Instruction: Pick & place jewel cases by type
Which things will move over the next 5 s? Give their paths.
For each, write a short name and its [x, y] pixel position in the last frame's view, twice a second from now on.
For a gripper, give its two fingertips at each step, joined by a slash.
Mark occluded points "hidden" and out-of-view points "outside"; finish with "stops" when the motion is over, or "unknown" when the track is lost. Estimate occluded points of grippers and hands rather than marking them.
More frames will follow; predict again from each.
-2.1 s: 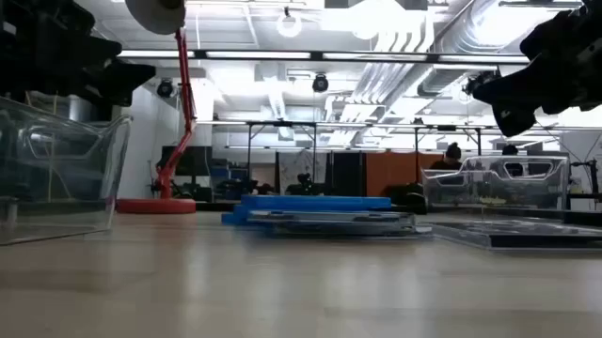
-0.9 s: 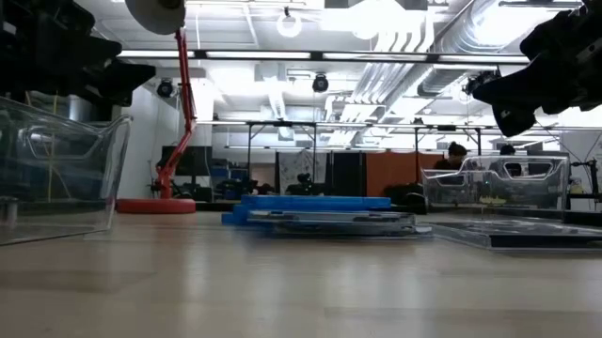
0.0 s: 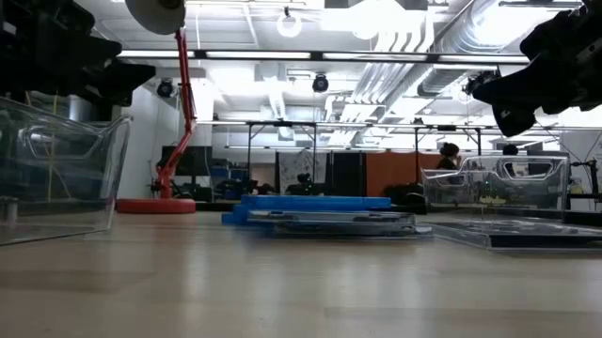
robot's left gripper: [156, 75]/[122, 49] [160, 80]/[131, 55] [167, 87]/[151, 66] [168, 58]/[158, 31] [160, 22]/outside outside outside outside outside [328, 5]/outside [325, 49]/outside
robot's right gripper: [476, 96]/[476, 96] [476, 96]/[476, 96] [476, 96]/[476, 96] [476, 96]/[476, 96] [467, 85]/[467, 85] [471, 21]/[471, 21] outside outside outside outside [592, 77]/[592, 77]

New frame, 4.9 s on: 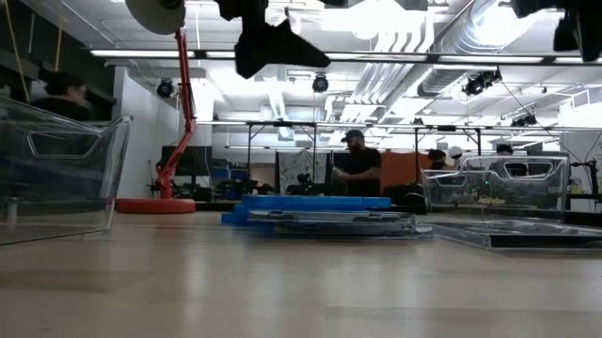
robot's left gripper: [329, 49]/outside [342, 107]/[380, 40] [367, 126]/[408, 69] [420, 144]/[469, 85] [419, 180]/[472, 123] [447, 156]/[500, 86] [446, 175]/[501, 108] [490, 222]/[548, 154] [479, 230]/[532, 172] [469, 231]/[520, 177] [465, 231]/[517, 178]
robot's right gripper: [596, 60]/[596, 60] [590, 146]/[590, 146] [564, 182]/[564, 182] [593, 220]/[593, 220] [597, 229]/[597, 229] [590, 228]/[590, 228] [581, 226]/[581, 226] [577, 224]/[577, 224] [580, 222]/[581, 222] [573, 220]/[578, 225] [550, 209]/[575, 232]

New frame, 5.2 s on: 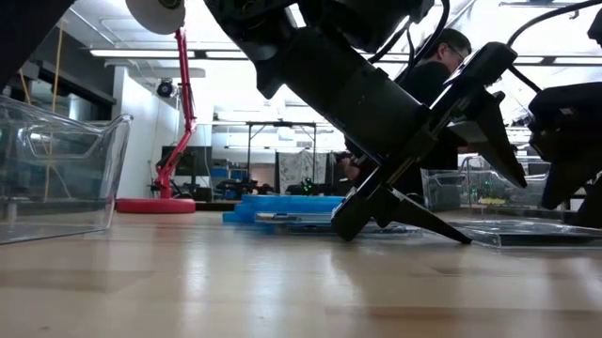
clear jewel case with black tray: [527, 233] [527, 233] [526, 232] [526, 232] [525, 231] [521, 226] [510, 204] [510, 201] [516, 218] [519, 232] [520, 235]
robot's left gripper: [465, 231]/[516, 179] [464, 231]/[514, 179] [463, 230]/[515, 179] [463, 230]/[516, 179] [462, 231]/[516, 180] [459, 237]/[517, 187] [447, 249]/[511, 202] stops
robot's right gripper: [547, 215]/[573, 240] [539, 219]/[564, 245] [539, 220]/[562, 245] [512, 192]/[528, 221] [521, 189]/[536, 220] [526, 174]/[539, 209] [523, 139]/[532, 179] [520, 107]/[524, 151] [529, 152]/[540, 189] [553, 199]/[569, 228] [546, 218]/[565, 247]

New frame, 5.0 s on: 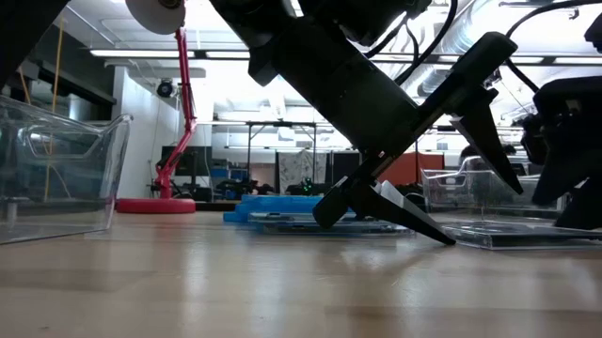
clear jewel case with black tray: [520, 235] [519, 234] [518, 234] [513, 229] [497, 191] [496, 179] [499, 176] [506, 179] [511, 181] [509, 178] [505, 176]
clear jewel case: [322, 218] [313, 218] [307, 218] [306, 218] [306, 218] [307, 218] [310, 218] stops
clear jewel case: [337, 229] [328, 229] [323, 229] stops
robot's left gripper: [446, 250]/[510, 204] [446, 250]/[510, 203] [446, 250]/[510, 204] [445, 251]/[510, 205] [444, 252]/[509, 206] [449, 249]/[514, 202] [456, 242]/[520, 194] [470, 220]/[527, 171] [473, 219]/[531, 169] [475, 218]/[532, 167] [485, 212]/[546, 159]
robot's right gripper: [546, 218]/[565, 247] [523, 209]/[538, 240] [515, 194]/[529, 228] [539, 175]/[549, 214] [522, 116]/[528, 162] [524, 102]/[527, 149] [521, 84]/[521, 134] [523, 103]/[526, 149] [526, 133]/[531, 166] [532, 141]/[534, 157] [533, 148]/[534, 151]

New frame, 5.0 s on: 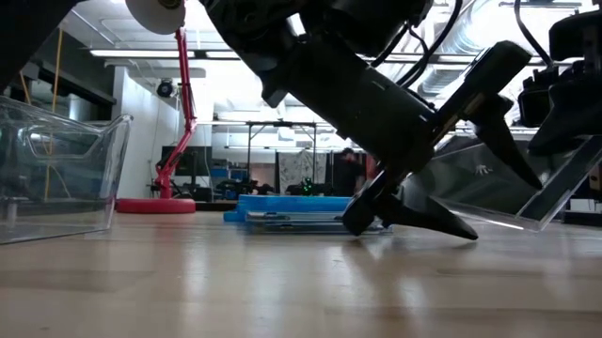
clear jewel case with black tray: [505, 176] [503, 176] [495, 166] [480, 100] [481, 64] [491, 39] [501, 14] hidden hidden hidden hidden
robot's left gripper: [485, 212]/[546, 159] [488, 210]/[551, 157] [474, 186]/[537, 134] [411, 120]/[460, 83] [437, 91]/[486, 46] [464, 46]/outside [490, 11]/outside [491, 0]/outside outside outside outside
robot's right gripper: [533, 148]/[534, 151] [533, 149]/[533, 151] [530, 144]/[530, 147] [504, 93]/[504, 94] [504, 54]/[504, 56] outside/[511, 5] outside/[518, 4] outside outside outside outside

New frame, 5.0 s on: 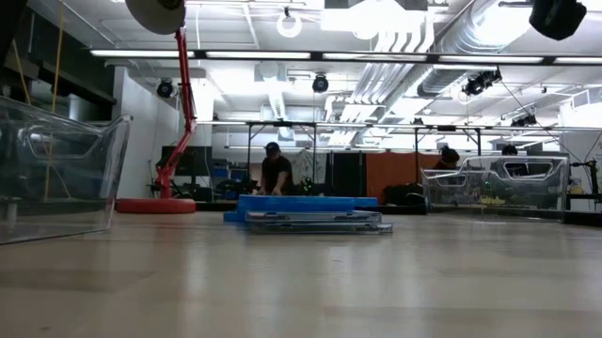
clear jewel case with black tray: hidden hidden hidden hidden hidden hidden hidden [26, 38] [19, 69] [22, 101] [47, 134]
clear plastic bin: [56, 171] [56, 171] [56, 171] [56, 171] [56, 171] [56, 171] [56, 171] [56, 171] [56, 171] [61, 171] [76, 171]
robot's right gripper: outside outside outside outside outside [500, 1]/[500, 1] [500, 2]/[500, 2] [500, 8]/[500, 8] [500, 11]/[500, 11] stops

